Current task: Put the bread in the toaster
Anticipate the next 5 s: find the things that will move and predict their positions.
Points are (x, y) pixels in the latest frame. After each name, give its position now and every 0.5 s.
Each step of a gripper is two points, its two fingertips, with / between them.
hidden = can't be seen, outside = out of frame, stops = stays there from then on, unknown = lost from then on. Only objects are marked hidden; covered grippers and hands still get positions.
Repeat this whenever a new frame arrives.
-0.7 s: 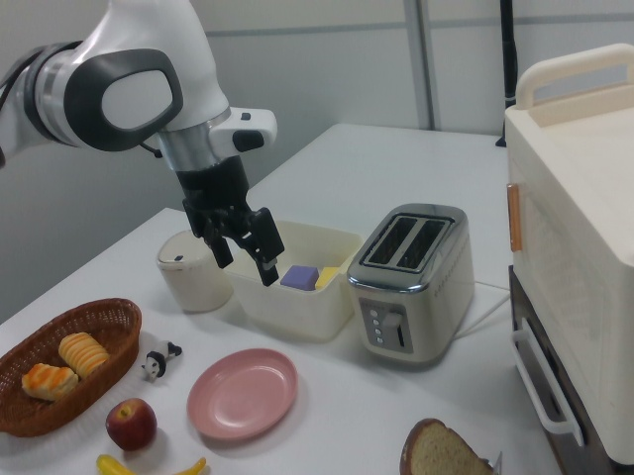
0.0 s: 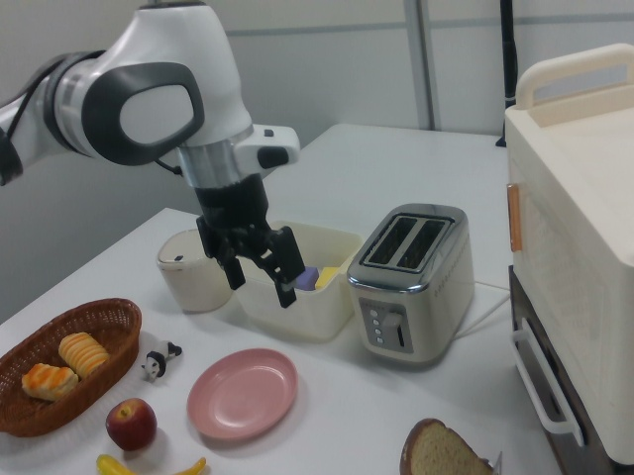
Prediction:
slice of bread: (446, 469) (446, 469) (448, 469) (452, 470) (457, 470) (457, 449) (445, 404) (401, 319) (388, 244) (377, 195) (372, 213)
gripper: (289, 303)/(243, 287) (337, 349)/(285, 339) (412, 417)/(360, 408) (453, 473)/(423, 468) (453, 460)/(429, 456) (450, 443)/(440, 442) (440, 386)/(430, 384) (393, 302)/(384, 300) (372, 214)/(364, 213) (360, 182)/(353, 181) (355, 205)/(350, 204)

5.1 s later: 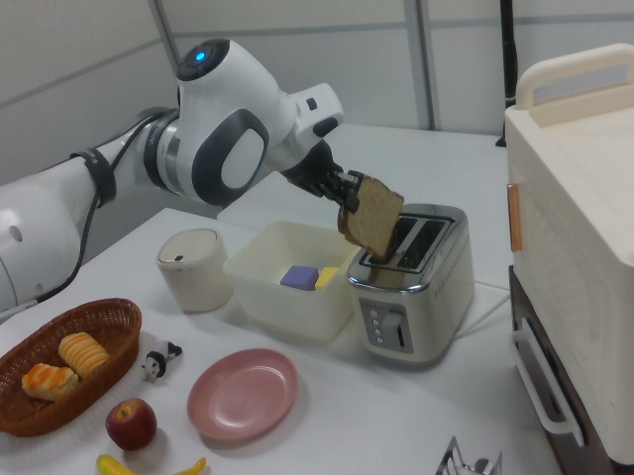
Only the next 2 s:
slice of bread: (371, 216) (377, 224) (381, 231) (385, 236) (387, 240)
gripper: (355, 207)/(351, 206) (364, 225)/(358, 224) (379, 227)/(345, 224) (346, 255)/(303, 252) (264, 277)/(224, 270)

